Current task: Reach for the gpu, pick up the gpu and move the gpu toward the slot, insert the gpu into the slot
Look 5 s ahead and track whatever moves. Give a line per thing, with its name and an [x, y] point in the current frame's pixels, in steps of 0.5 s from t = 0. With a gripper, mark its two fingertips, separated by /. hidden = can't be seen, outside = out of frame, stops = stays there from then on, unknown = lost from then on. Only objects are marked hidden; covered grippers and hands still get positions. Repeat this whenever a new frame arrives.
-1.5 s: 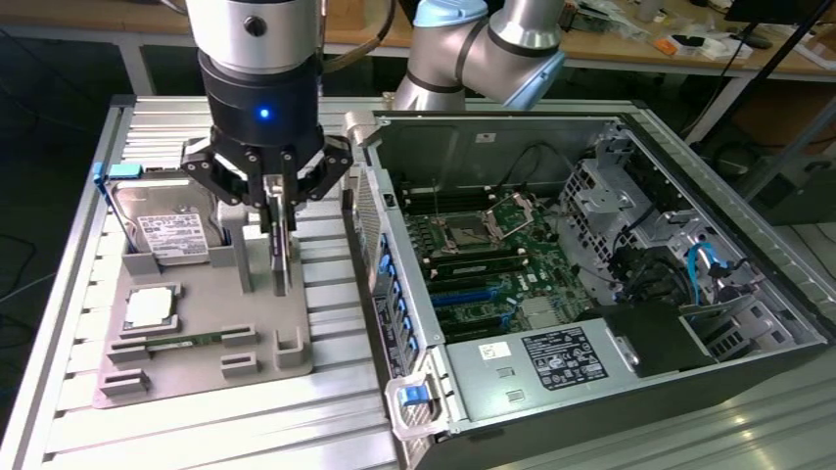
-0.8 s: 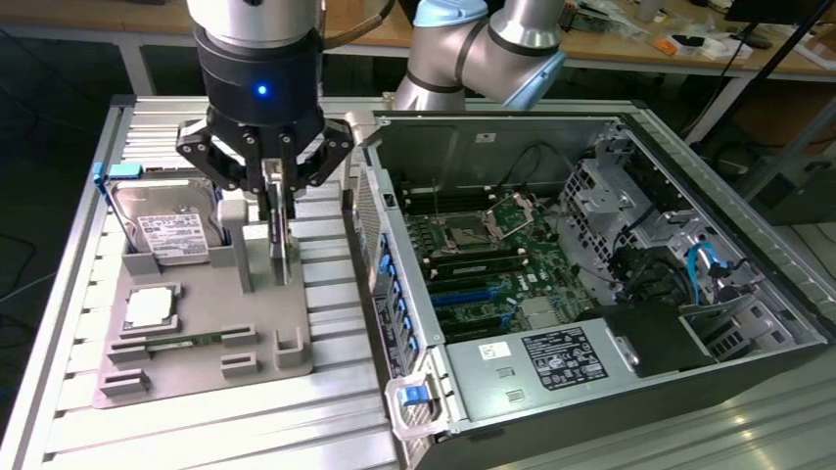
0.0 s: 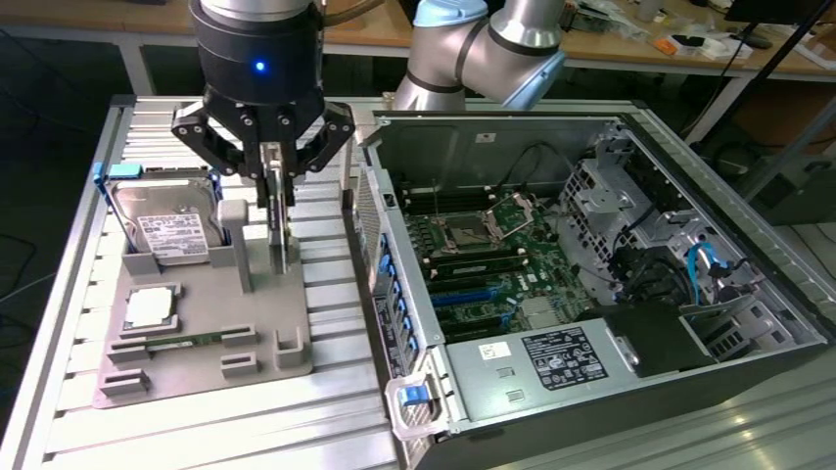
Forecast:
graphics card: [276, 214] [275, 205] [275, 196] [275, 187] [274, 177] [273, 166] [273, 156] [274, 147] [275, 139] [275, 130] [286, 126]
gripper: [288, 201]/[269, 202] [287, 194]/[268, 195] [287, 186]/[267, 187] [286, 177]/[266, 178] [285, 168]/[265, 169] [284, 159]/[264, 159] [283, 150]/[263, 151] [283, 141]/[262, 142] [282, 130]/[260, 131] [281, 123]/[260, 123] [292, 123]/[270, 123]

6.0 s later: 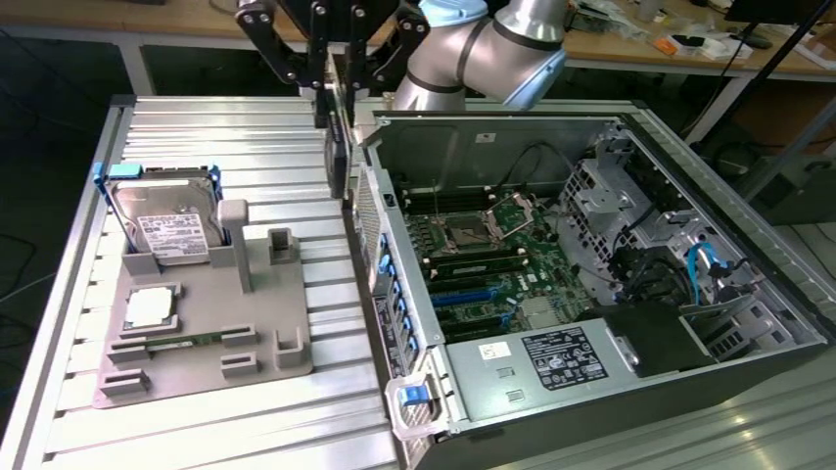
graphics card: [337, 127] [360, 129] [383, 132] [412, 137] [433, 143] [449, 148] [463, 154] [473, 161] [482, 165] [494, 168] [510, 169]
gripper: [342, 122]/[322, 123] [368, 123]/[349, 124] [390, 126]/[371, 126] [426, 131]/[408, 132] [441, 135]/[424, 136] [454, 140]/[438, 141] [464, 145]/[448, 145] [474, 150]/[458, 150] [484, 154]/[469, 154] [496, 158]/[482, 158] [516, 159]/[502, 159]

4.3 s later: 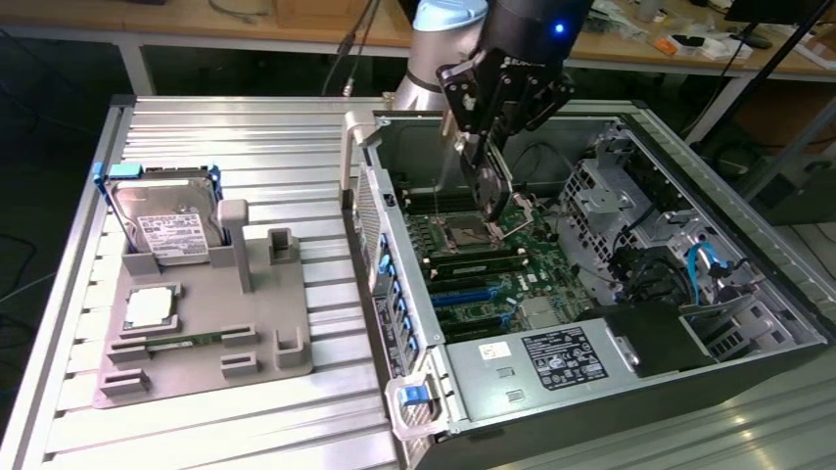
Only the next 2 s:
graphics card: [487, 167] [503, 170] [521, 169] [537, 169] [554, 171]
gripper: [489, 156]/[475, 157] [509, 158]/[495, 159] [527, 159]/[513, 160] [544, 162]/[530, 162] [560, 166]/[548, 167]

